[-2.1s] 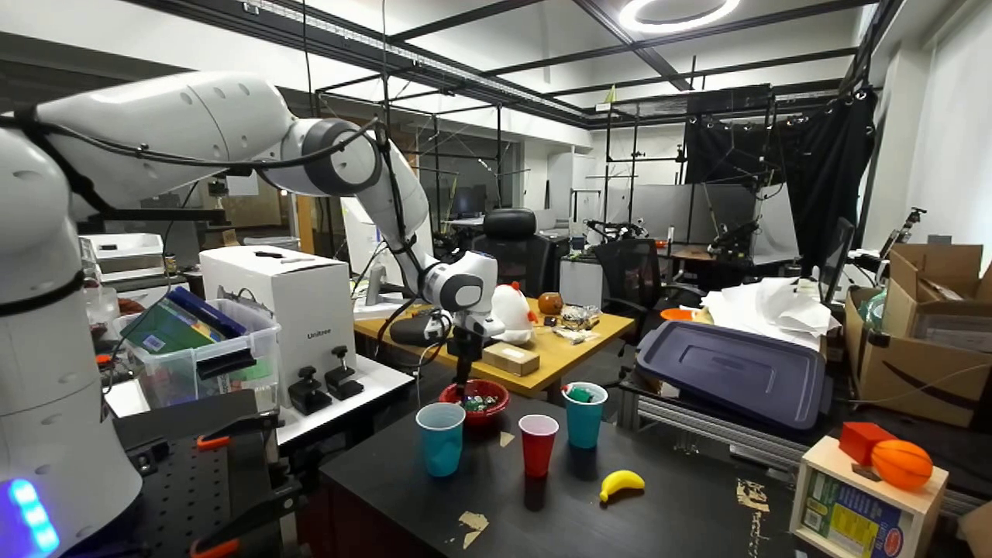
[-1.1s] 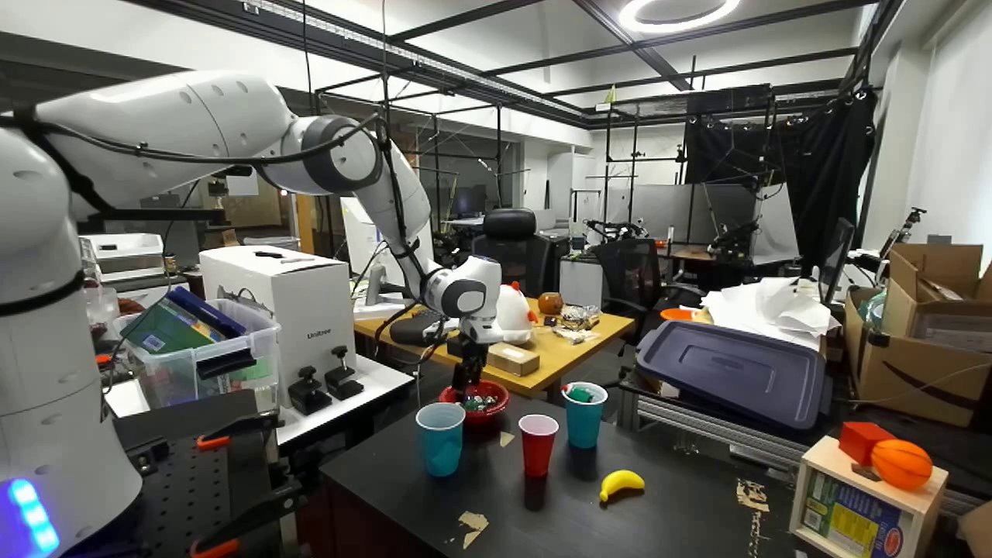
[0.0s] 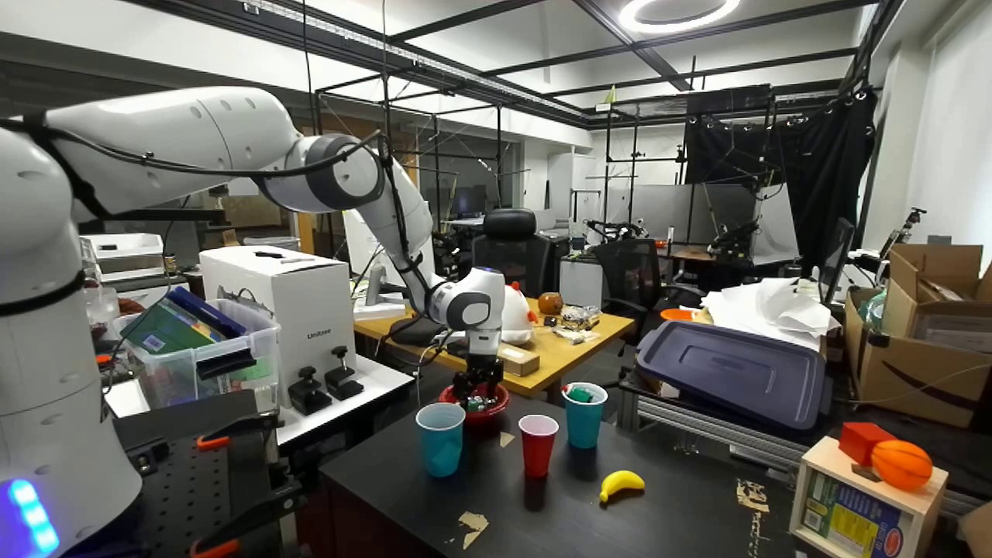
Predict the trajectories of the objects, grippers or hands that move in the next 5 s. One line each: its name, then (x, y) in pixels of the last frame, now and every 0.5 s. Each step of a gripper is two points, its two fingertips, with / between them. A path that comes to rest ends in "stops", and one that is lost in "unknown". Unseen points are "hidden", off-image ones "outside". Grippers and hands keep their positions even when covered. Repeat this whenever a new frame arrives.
small dark purple and green toy: (473, 401) (473, 401) (473, 401) (473, 401) (473, 401) (472, 401) (470, 399) (466, 391) (462, 383) (455, 376) (451, 366)
gripper: (466, 410)/(490, 398) (465, 403)/(488, 391) (460, 396)/(481, 383) (455, 404)/(477, 391) (457, 408)/(479, 394) (465, 409)/(478, 401) (468, 408)/(478, 401) (469, 392)/(477, 385) (466, 386)/(471, 377) (462, 384)/(464, 375) (459, 374)/(457, 363)

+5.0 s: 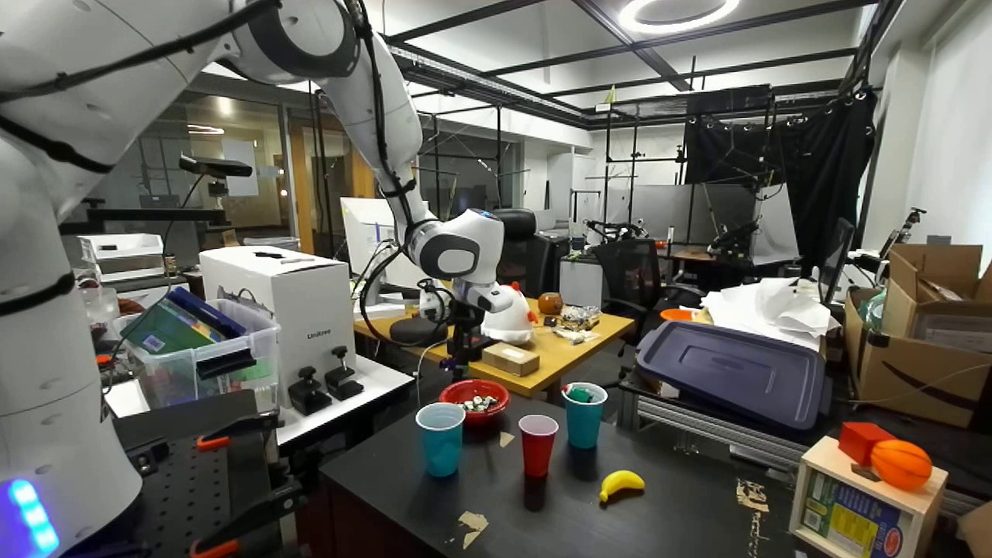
small dark purple and green toy: (451, 366) (447, 386) (444, 406) (440, 425) stops
gripper: (459, 374)/(457, 363) (453, 386)/(449, 374) (447, 403)/(443, 390) (443, 414)/(437, 393) (445, 413)/(434, 385) (460, 401)/(446, 375) (480, 377)/(462, 353) (498, 368)/(475, 346) (513, 333)/(485, 316) (502, 302)/(475, 287) (504, 299)/(480, 285)

